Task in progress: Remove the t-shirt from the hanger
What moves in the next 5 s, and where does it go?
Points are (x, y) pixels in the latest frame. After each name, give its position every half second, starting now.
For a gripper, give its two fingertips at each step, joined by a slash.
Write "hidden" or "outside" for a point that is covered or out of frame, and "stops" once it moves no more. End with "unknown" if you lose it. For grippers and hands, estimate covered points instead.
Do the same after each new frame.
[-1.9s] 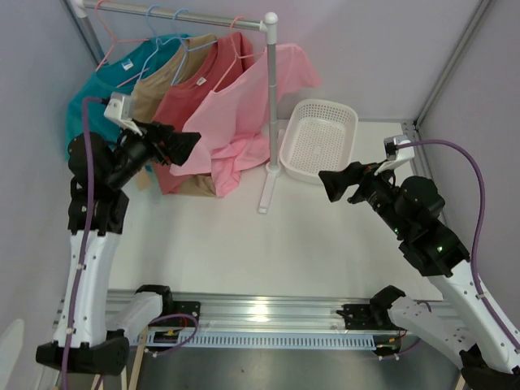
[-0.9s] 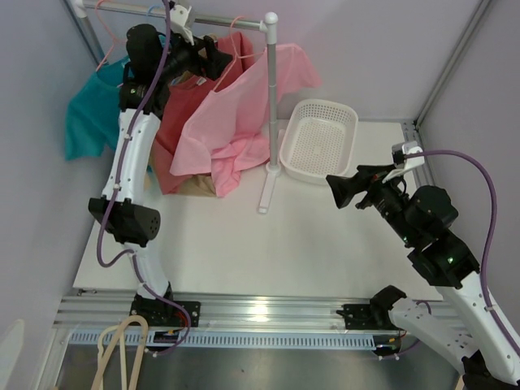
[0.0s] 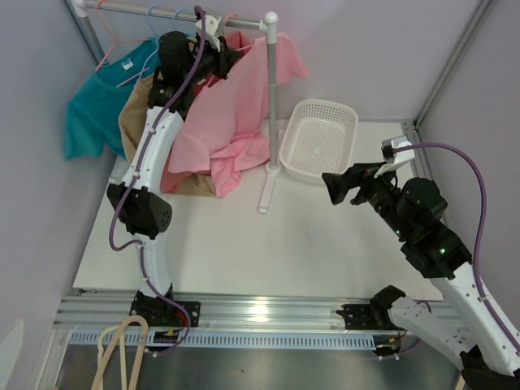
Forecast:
pink t-shirt: (234, 116) (230, 117) (226, 117) (228, 127) (228, 149) (241, 174) (240, 176) (241, 178) (243, 184) (244, 184) (245, 175)
pink wire hanger: (234, 68) (227, 64) (217, 61) (213, 77) hidden hidden hidden hidden hidden (227, 138) (201, 159)
robot's left gripper: (240, 53)/(240, 53) (238, 48)/(238, 48) (216, 35)/(216, 35) (210, 60)/(210, 60) (202, 86)/(202, 86) (198, 119)/(198, 119) (194, 122)/(194, 122) (196, 121)/(196, 121) (203, 115)/(203, 115) (210, 100)/(210, 100) (203, 134)/(203, 134)
robot's right gripper: (324, 173)/(354, 164) (324, 173)/(354, 164) (318, 173)/(348, 164) (291, 177)/(317, 165) (260, 207)/(282, 186) (237, 212)/(259, 189) (219, 223)/(242, 198) (233, 207)/(233, 206) (249, 220)/(249, 220) (254, 236)/(254, 236) (262, 181)/(262, 181)

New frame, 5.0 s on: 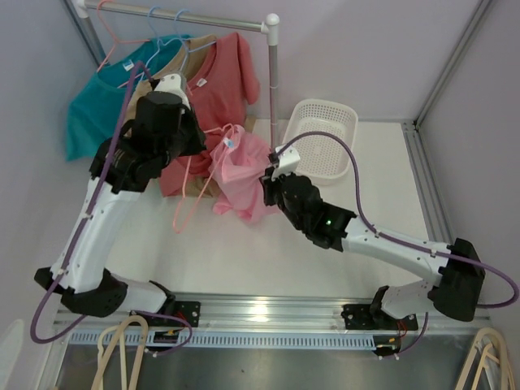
pink t-shirt: (245, 175) (251, 179) (318, 171) (338, 118) (324, 105) (309, 143) (308, 160) stops
pink wire hanger: (199, 160) (185, 153) (200, 116) (207, 97) (212, 85) (216, 77) (221, 71) (227, 79) (237, 80) (235, 83) (237, 84)
robot's left gripper: (203, 135)/(203, 135) (191, 126)/(191, 126) (205, 91)/(205, 91) (211, 72)/(211, 72) (219, 57)/(219, 57) (221, 50)/(221, 50) (225, 40)/(225, 40) (237, 56)/(237, 56) (239, 57)/(255, 64) (223, 50)/(251, 63) (177, 57)/(205, 67)
robot's right gripper: (261, 177)/(261, 177) (278, 181)/(278, 181) (343, 63)/(343, 63) (346, 16)/(346, 16) outside (316, 80)/(316, 80) (301, 132)/(323, 137) (305, 136)/(329, 142) (306, 136)/(330, 142) (306, 134)/(330, 140) (303, 134)/(326, 140)

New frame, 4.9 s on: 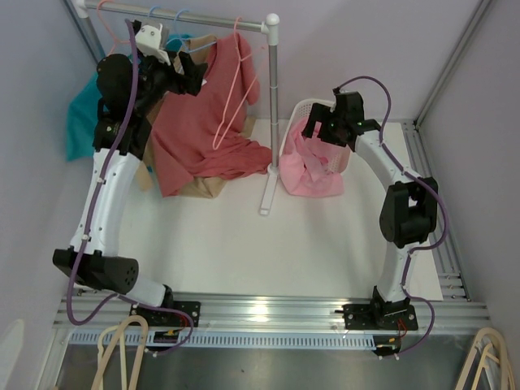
pink t-shirt: (309, 163) (309, 163) (309, 163) (309, 163) (309, 163) (309, 163) (309, 163) (321, 161) stops
pink wire hanger: (236, 85) (239, 84) (241, 84) (242, 84) (241, 85) (242, 85) (243, 85) (239, 119) (256, 86) (252, 89) (250, 96)
red t-shirt: (209, 126) (209, 126) (209, 126) (210, 126) (209, 126) (210, 124) (211, 124) (214, 139) (217, 133) (213, 135) (215, 161)
blue wire hanger: (192, 63) (192, 63) (192, 63) (195, 66) (194, 67) (194, 64) (191, 65) (189, 80) (193, 67) (187, 67) (187, 111)
tan t-shirt: (180, 122) (180, 122) (180, 122) (180, 122) (180, 122) (180, 122) (180, 122) (183, 140) (192, 136) (195, 134) (195, 132)
blue wire hanger: (163, 58) (163, 58) (163, 58) (163, 58) (163, 58) (163, 58) (163, 58) hidden hidden (172, 68) (173, 68)
robot's left gripper: (179, 54)/(207, 64) (177, 46)/(204, 54) (189, 46)/(204, 50) (194, 46)/(197, 47) (193, 47)/(197, 48) (197, 48)/(197, 48) (188, 49)/(188, 49) (186, 66)/(186, 66) (194, 38)/(194, 38) (182, 36)/(182, 36) (183, 90)/(183, 90)
robot's right gripper: (303, 134)/(326, 140) (304, 131)/(328, 136) (305, 131)/(328, 136) (305, 135)/(329, 140) (306, 137)/(329, 142) (305, 137)/(329, 142) (309, 138)/(333, 142) (308, 129)/(335, 128) (311, 133)/(339, 131) (312, 133)/(339, 131) (304, 142)/(331, 139)

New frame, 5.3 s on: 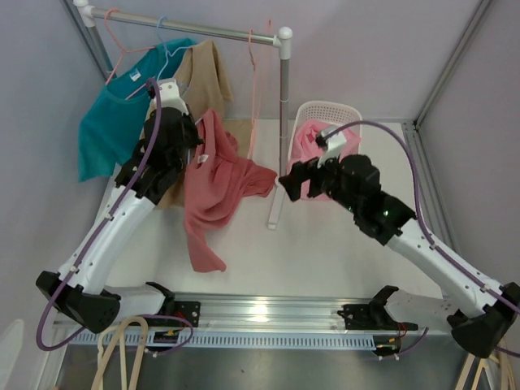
pink wire hanger: (257, 89) (258, 104) (252, 97) (248, 97) (252, 97) (251, 98) (251, 96) (257, 97) stops
red t-shirt: (221, 184) (229, 190) (230, 194) (237, 209) (243, 217) (254, 204) (291, 183) (329, 141) (325, 108) (324, 138) (318, 162)
blue wire hanger: (193, 151) (200, 161) (205, 167) (216, 169) (212, 176) (186, 196) (173, 195) (179, 167) (187, 153) (187, 146) (188, 142)
tan t-shirt: (194, 130) (192, 130) (193, 130) (193, 136) (195, 142) (197, 143) (200, 147) (205, 150) stops
robot's left gripper: (192, 123)/(192, 123) (183, 132)/(183, 132) (190, 138)/(190, 138) (197, 138)/(197, 138) (207, 131)/(207, 131) (185, 174)/(185, 174) (177, 160)/(177, 160) (177, 127)/(177, 127) (188, 118)/(188, 118) (188, 115)/(188, 115) (186, 108)/(186, 108)
robot's right gripper: (280, 178)/(306, 165) (233, 235)/(253, 210) (219, 230)/(227, 219) (232, 248)/(232, 248) (255, 259)/(255, 259) (273, 224)/(273, 224) (337, 130)/(337, 130) (339, 5)/(339, 5) outside (332, 82)/(332, 82) (319, 151)/(319, 151)

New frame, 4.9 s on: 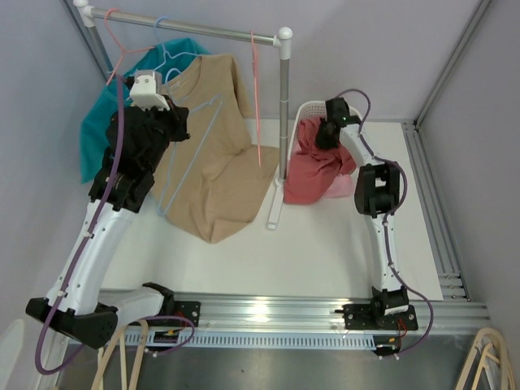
blue wire hanger: (187, 144) (195, 132) (202, 110) (211, 86) (236, 89) (247, 91) (248, 90) (249, 97) stops
robot's left gripper: (186, 109)/(186, 109) (196, 99)/(196, 99) (200, 77)/(200, 77) (216, 50)/(216, 50) (245, 58)/(245, 58) (261, 63)/(261, 63) (257, 63)/(257, 63) (253, 60)/(263, 62) (242, 71)/(251, 73) (210, 81)/(221, 83) (164, 54)/(175, 57)
robot's right gripper: (318, 147)/(318, 147) (318, 155)/(341, 161) (341, 121)/(369, 128) (343, 116)/(371, 123) (345, 114)/(373, 121) (343, 121)/(371, 128) (342, 122)/(370, 129) (342, 122)/(370, 129) (340, 127)/(367, 134) stops

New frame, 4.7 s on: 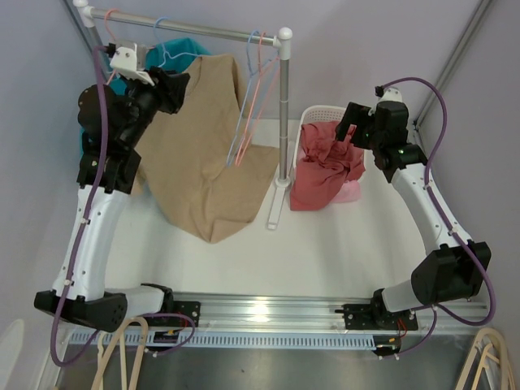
tan t-shirt: (202, 150) (202, 150) (202, 150) (202, 149) (204, 149) (206, 150) (207, 151) (209, 160) (216, 183) (223, 207) (225, 210)
blue wire hanger: (172, 73) (172, 73) (172, 73) (172, 73) (175, 70) (178, 72) (176, 77) (178, 86) hidden hidden hidden
robot's left gripper: (177, 71)/(188, 74) (160, 51)/(172, 54) (162, 41)/(173, 44) (174, 49)/(174, 49) (176, 46)/(176, 46) (180, 46)/(180, 46) (161, 42)/(161, 42) (174, 64)/(174, 64) (146, 107)/(146, 107) (155, 117)/(155, 117) (167, 115)/(167, 115)
robot's right gripper: (338, 128)/(365, 134) (336, 128)/(363, 134) (336, 123)/(363, 128) (336, 122)/(364, 128) (336, 122)/(363, 128) (336, 123)/(363, 128) (338, 124)/(365, 129) (303, 148)/(332, 144) (239, 214)/(261, 191) (209, 233)/(228, 208) (209, 230)/(209, 230)

